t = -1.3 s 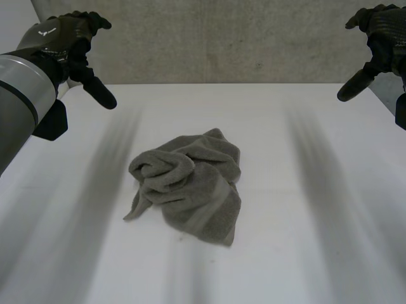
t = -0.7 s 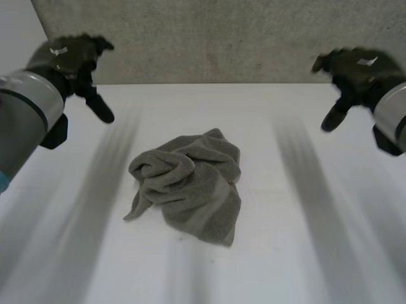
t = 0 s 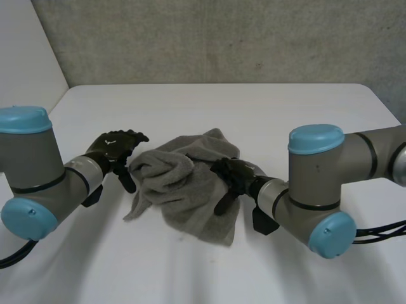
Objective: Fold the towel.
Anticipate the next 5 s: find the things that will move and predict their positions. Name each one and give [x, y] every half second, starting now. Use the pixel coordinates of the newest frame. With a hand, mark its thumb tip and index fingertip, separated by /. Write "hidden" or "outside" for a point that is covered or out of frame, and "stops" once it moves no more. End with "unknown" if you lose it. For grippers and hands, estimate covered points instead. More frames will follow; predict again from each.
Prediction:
gray towel: [192, 182] [178, 49] [188, 121] [210, 169] [216, 160] [210, 154] [209, 154] [209, 154] [211, 153] [215, 145] [215, 140]
left robot hand: [132, 190]/[147, 139] outside [124, 203]/[138, 172] [101, 176]/[116, 142] [113, 135]/[124, 106] [130, 127]/[142, 81] [95, 184]/[114, 133] [95, 193]/[113, 154] [105, 174]/[118, 149] [97, 134]/[107, 119] [90, 118]/[98, 108]
right robot hand: [218, 212]/[213, 168] outside [277, 202]/[256, 177] [318, 159]/[298, 136] [320, 121]/[304, 99] [314, 137]/[293, 98] [330, 190]/[307, 143] [327, 213]/[305, 166] [324, 213]/[302, 167] [265, 205]/[253, 161] [280, 184]/[274, 157]

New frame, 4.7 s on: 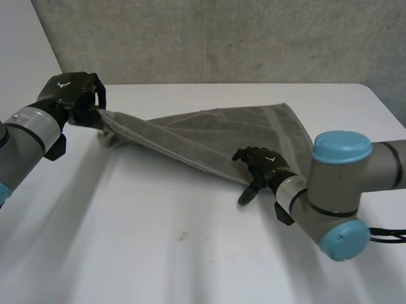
gray towel: [216, 142] [214, 138] [213, 145] [242, 180] [239, 178] [227, 166] [216, 154] [217, 157] [220, 164] [223, 171] [221, 175]
left robot hand: [94, 118]/[102, 108] [87, 118]/[95, 108] [90, 138]/[98, 129] [91, 163]/[99, 156] [96, 172]/[105, 161] [102, 177]/[112, 162] [108, 182]/[119, 163] [109, 172]/[121, 153] [109, 159]/[121, 140] [109, 146]/[121, 128] [101, 154]/[126, 113]
right robot hand: [242, 202]/[234, 158] [306, 172]/[301, 156] [336, 146]/[330, 137] [357, 145]/[344, 135] [352, 157]/[338, 145] [340, 172]/[326, 158] [328, 188]/[314, 170] [332, 181]/[318, 162] [341, 168]/[326, 149] [349, 156]/[334, 136] [356, 150]/[337, 108]

